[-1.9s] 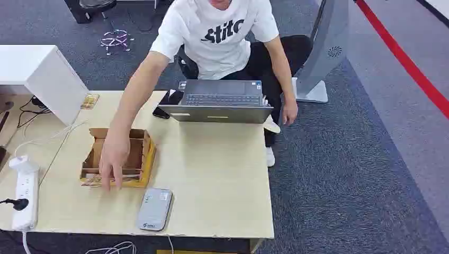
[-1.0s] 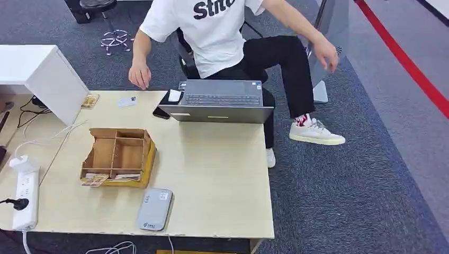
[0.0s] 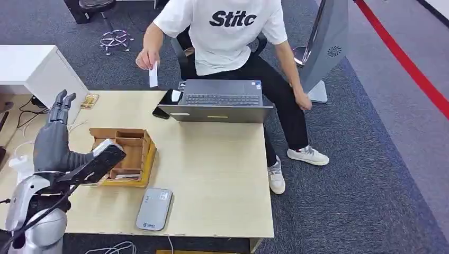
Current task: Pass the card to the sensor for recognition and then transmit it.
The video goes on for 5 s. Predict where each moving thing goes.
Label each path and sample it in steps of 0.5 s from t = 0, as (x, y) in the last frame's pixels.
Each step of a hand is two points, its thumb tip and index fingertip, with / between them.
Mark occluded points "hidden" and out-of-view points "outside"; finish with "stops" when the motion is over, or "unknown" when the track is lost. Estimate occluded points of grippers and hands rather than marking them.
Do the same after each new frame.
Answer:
white ID card: (153, 74) (127, 101) (108, 117) (103, 115) (112, 136) (133, 189) (140, 198) (146, 206) (147, 200) (131, 165) (102, 139)
grey robot hand: (100, 154)/(74, 94) (107, 141)/(84, 84) (110, 125)/(96, 85) (104, 116)/(105, 111) (114, 136)/(113, 129) (136, 189)/(135, 182) (142, 200)/(141, 193) (148, 208)/(147, 201) (148, 201)/(148, 194) (134, 166)/(133, 159) (105, 140)/(104, 133)
human hand on the left: (153, 66)/(149, 69) (131, 91)/(126, 94) (115, 109)/(110, 111) (117, 106)/(112, 104) (149, 66)/(146, 69) (200, 32)/(204, 30) (228, 31)/(230, 37) (231, 36)/(233, 43) (234, 40)/(236, 46) (216, 53)/(218, 59) (122, 88)/(123, 96)
human hand on the right: (302, 107)/(307, 110) (288, 79)/(293, 82) (278, 62)/(282, 66) (279, 67)/(283, 70) (283, 57)/(288, 60) (279, 25)/(285, 28) (229, 34)/(225, 42) (232, 39)/(229, 48) (237, 43)/(233, 52) (246, 52)/(242, 59) (272, 58)/(267, 61)

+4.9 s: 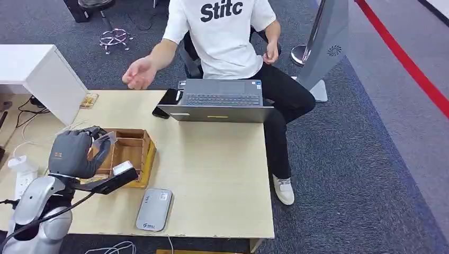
white ID card: (104, 140) (95, 138) (106, 110) (118, 91) (128, 105) (129, 106) (129, 106) (129, 106) (129, 106) (129, 106) hidden
yellow patterned card: (94, 180) (94, 180) (94, 180) (94, 180) hidden hidden hidden hidden hidden (127, 173) (123, 155)
grey robot hand: (107, 140)/(106, 133) (98, 140)/(95, 133) (103, 148)/(94, 120) (112, 161)/(100, 115) (132, 192)/(135, 147) (125, 198)/(134, 156) (122, 200)/(131, 159) (122, 194)/(128, 154) (121, 185)/(126, 163) (120, 174)/(123, 168) (117, 157)/(117, 149)
human hand on the left: (125, 79)/(130, 86) (109, 124)/(95, 133) (111, 102)/(97, 107) (115, 88)/(103, 91) (125, 104)/(116, 107) (132, 83)/(128, 86) (170, 76)/(164, 81) (137, 112)/(114, 116) (135, 121)/(108, 126) (133, 128)/(103, 133) (130, 126)/(105, 131)
human hand on the right: (269, 57)/(265, 60) (282, 65)/(276, 65) (289, 59)/(287, 63) (290, 55)/(289, 61) (262, 62)/(257, 64) (255, 64)/(250, 65) (259, 54)/(254, 55) (265, 68)/(262, 72) (266, 73)/(264, 76) (267, 76)/(265, 80) (266, 76)/(265, 80)

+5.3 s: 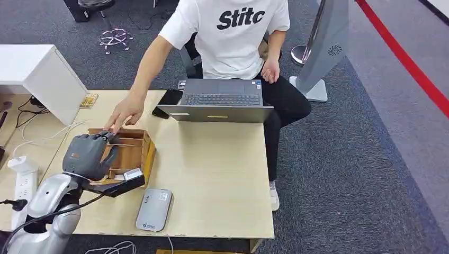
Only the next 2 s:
yellow patterned card: (121, 145) (117, 138) (116, 135) (115, 132) (115, 130)
grey robot hand: (115, 147)/(113, 138) (113, 140)/(113, 133) (111, 139)/(112, 131) (113, 143)/(113, 124) (114, 146)/(115, 118)
human hand on the left: (128, 124)/(105, 129) (123, 125)/(98, 129) (118, 132)/(112, 137) (116, 128)/(110, 133) (114, 126)/(107, 131)

